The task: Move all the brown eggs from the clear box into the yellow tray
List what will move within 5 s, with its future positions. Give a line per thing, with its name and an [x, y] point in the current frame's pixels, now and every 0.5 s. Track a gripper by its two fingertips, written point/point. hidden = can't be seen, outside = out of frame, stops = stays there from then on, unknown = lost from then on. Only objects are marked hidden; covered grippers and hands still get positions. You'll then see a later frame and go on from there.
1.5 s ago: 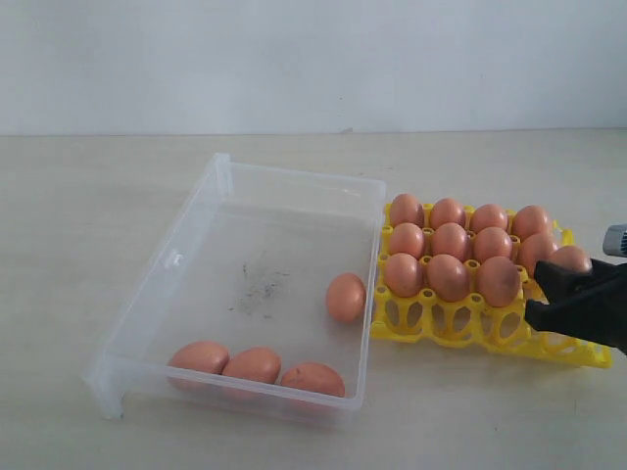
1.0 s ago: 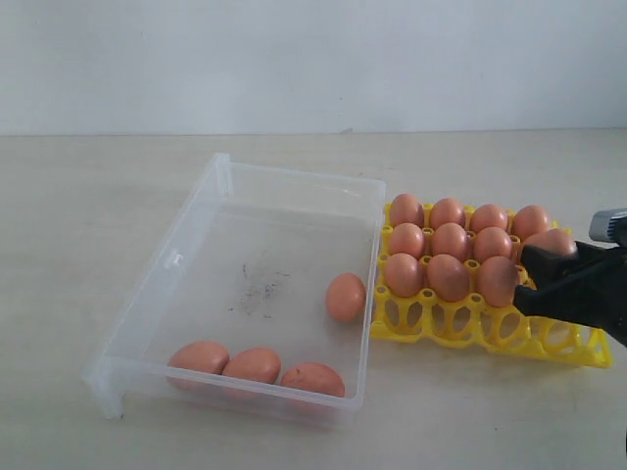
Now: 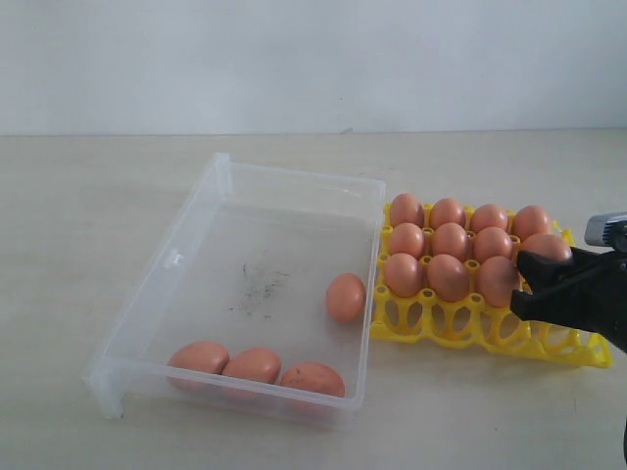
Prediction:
brown egg: [545, 256] [542, 257] [540, 259] [536, 269] [530, 294] stops
brown egg: [346, 298] [344, 298] [343, 298] [337, 297] [326, 296] stops
brown egg: [198, 363] [196, 363] [194, 363] [189, 361] [178, 359] stops
clear plastic box: [249, 291] [247, 291] [246, 291] [242, 291] [233, 290] stops
yellow egg tray: [484, 285] [482, 285] [481, 286] [477, 286] [469, 288] stops
robot's right gripper: [522, 259]/[559, 254] [522, 258]/[559, 255] [516, 264]/[552, 259] [512, 274]/[548, 269] [498, 268]/[555, 264] [486, 229]/[528, 222] [338, 192]/[338, 192] [288, 150]/[288, 150] [314, 67]/[315, 67] [521, 153]/[521, 153] [321, 225]/[321, 225]

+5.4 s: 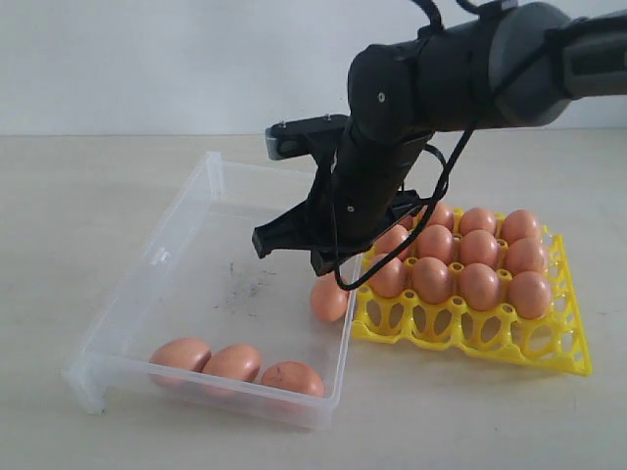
brown egg: [329, 298] [329, 298] [327, 297] [305, 299] [276, 287] [296, 292] [303, 290] [304, 290] [305, 292] [307, 294] [301, 252]
brown egg: [180, 361] [180, 361] [180, 361] [157, 362] [172, 361] [179, 364] stops
clear plastic box: [233, 290] [233, 290] [233, 290] [214, 291] [227, 292] [233, 293] stops
robot's right gripper: [318, 266]/[318, 266] [296, 283]/[342, 268] [323, 283]/[369, 264] [277, 284]/[325, 270] [269, 305]/[317, 292] [277, 302]/[320, 281] [277, 288]/[313, 259] [280, 289]/[315, 258] [281, 306]/[315, 276] [284, 302]/[316, 282] [272, 253]/[302, 233]

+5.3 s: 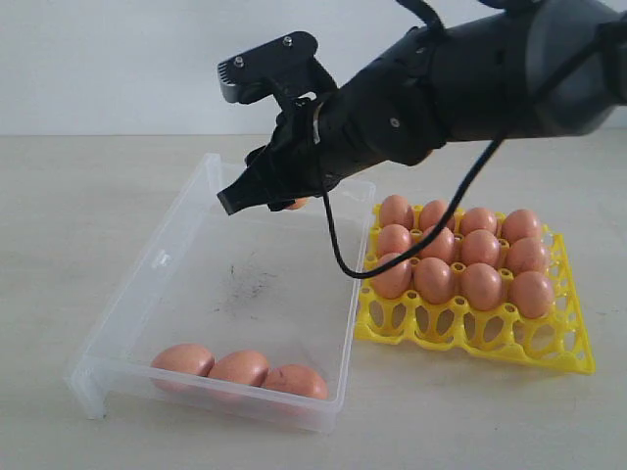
brown egg: [290, 191] [426, 122] hidden [501, 150] [474, 227] [437, 254] [409, 261] [387, 267] [386, 271] [386, 273] [384, 277]
robot's right gripper: [255, 189]/[290, 169] [381, 107]/[423, 93] [508, 48]/[560, 27] [432, 172]/[473, 151] [436, 228]/[475, 200] [408, 276]/[442, 253] [369, 284]/[398, 258] [354, 272]/[382, 245] [355, 278]/[383, 253] [355, 279]/[382, 254] [353, 285]/[381, 260]

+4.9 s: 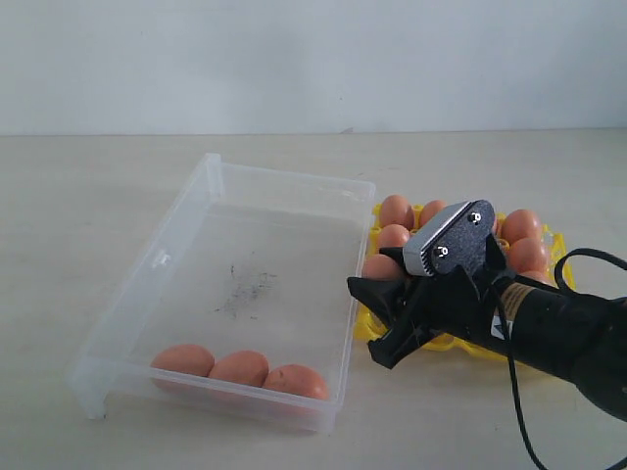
brown egg: [384, 276] [384, 281] [384, 282] [386, 283] [384, 294] [386, 298] stops
brown egg: [182, 366] [182, 366] [182, 366] [182, 366] [182, 366] [182, 366] [182, 366] [182, 366] [184, 365] [194, 360] [196, 357]
robot's right gripper: [353, 284]/[380, 259] [354, 289]/[381, 264] [354, 289]/[382, 266] [357, 287]/[387, 267] [350, 292]/[392, 264] [353, 261]/[399, 232] [201, 242]/[251, 193] [193, 295]/[228, 237] [197, 348]/[220, 285] [161, 353]/[186, 292] [151, 309]/[176, 279]

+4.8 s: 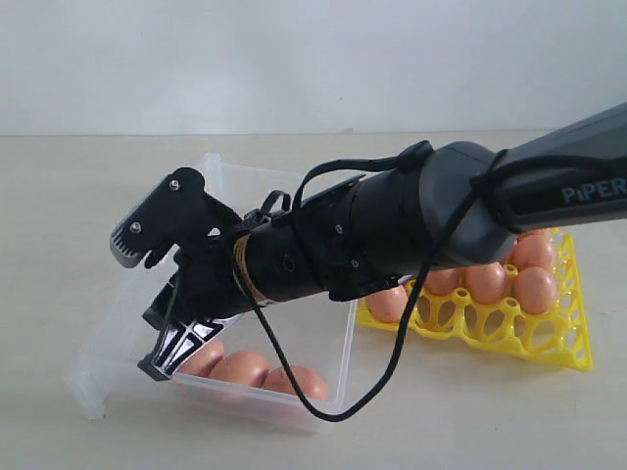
robot's left gripper: outside outside outside outside outside outside outside outside [155, 239]/[158, 242] [169, 289]/[204, 316] [184, 334]/[215, 365]
robot's right gripper: [150, 318]/[174, 286] [267, 190]/[267, 190] [410, 63]/[410, 63] [486, 204]/[486, 204] [475, 303]/[475, 303] [479, 318]/[479, 318] [486, 312]/[486, 312] [489, 312]/[489, 311] [492, 321]/[492, 321] stops

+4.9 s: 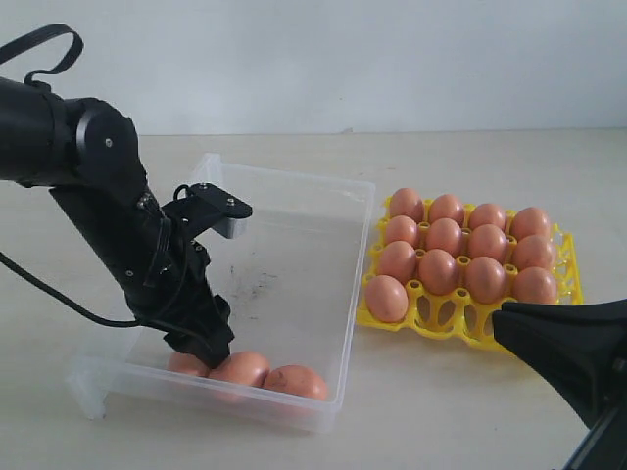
brown egg: [194, 359] [190, 355] [240, 296] [364, 234] [437, 249] [452, 202] hidden hidden hidden [474, 276] [372, 221]
robot's left gripper: [188, 331]/[219, 363] [183, 344]/[215, 375] [205, 307]/[232, 330] [420, 223]/[444, 252] [463, 244]/[482, 282] [462, 193]/[484, 227] [270, 23]/[306, 58] [180, 106]/[209, 146] [372, 165]/[401, 206] [491, 300]/[504, 362] [405, 169]/[440, 206]
robot's right gripper: [493, 321]/[493, 321] [493, 321]/[493, 321] [493, 321]/[493, 321] [501, 315]/[501, 315] [503, 313]/[503, 313] [503, 313]/[503, 313] [503, 314]/[503, 313] [503, 315]/[503, 315] [502, 315]/[502, 315] [474, 347]/[474, 347] [500, 323]/[500, 323]

